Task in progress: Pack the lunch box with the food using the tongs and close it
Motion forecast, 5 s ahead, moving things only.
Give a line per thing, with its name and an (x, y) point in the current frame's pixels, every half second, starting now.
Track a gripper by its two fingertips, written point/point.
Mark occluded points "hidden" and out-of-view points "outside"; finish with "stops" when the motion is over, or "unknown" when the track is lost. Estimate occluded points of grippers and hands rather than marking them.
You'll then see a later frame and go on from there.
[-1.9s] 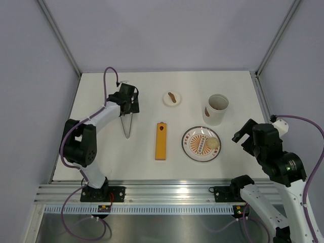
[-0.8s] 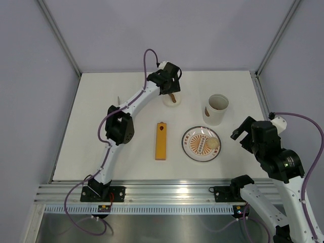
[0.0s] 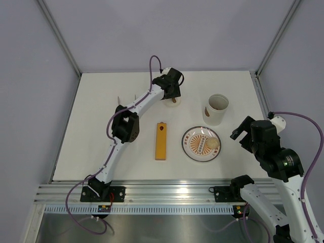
round white lid with brown strap: (172, 99) (172, 99) (175, 103) (179, 110) (180, 112) (180, 112) (180, 112) (180, 112) (181, 111) (180, 106) (209, 89)
left gripper: (178, 97)/(167, 99) (176, 99)/(170, 101) (177, 104)/(172, 106) (181, 112)/(173, 113) (155, 102)/(145, 105) (138, 101)/(127, 105) (134, 107)/(123, 111) (134, 111)/(123, 115) (135, 114)/(123, 118) (135, 117)/(123, 120) (137, 118)/(124, 121)
right gripper: (231, 138)/(241, 144) (231, 137)/(240, 144) (231, 137)/(240, 143) (228, 135)/(237, 141) (219, 123)/(229, 129) (192, 108)/(204, 110) (177, 106)/(189, 106) (176, 111)/(186, 110) (178, 110)/(185, 109) (180, 104)/(184, 103) (209, 88)/(213, 88)

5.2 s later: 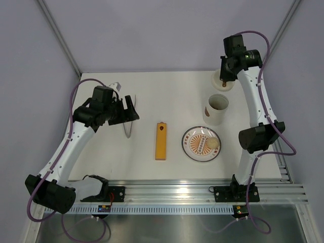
round white lid with brown strap: (223, 80) (219, 96) (218, 98) (219, 100) stops
right gripper: (223, 81)/(227, 81) (219, 95)/(223, 94) (218, 96)/(223, 96) (219, 98)/(223, 97) (219, 99)/(224, 99) (218, 100)/(224, 99) (217, 99)/(225, 99) (216, 94)/(227, 94) (215, 94)/(227, 95) (213, 98)/(226, 99) (212, 95)/(226, 97)

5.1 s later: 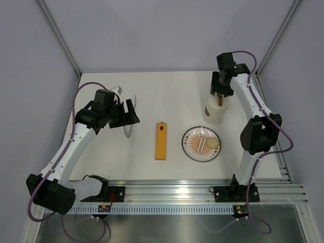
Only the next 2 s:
right gripper: (212, 95)/(226, 96) (213, 94)/(226, 96) (214, 100)/(227, 102) (215, 102)/(228, 104) (215, 102)/(229, 104)

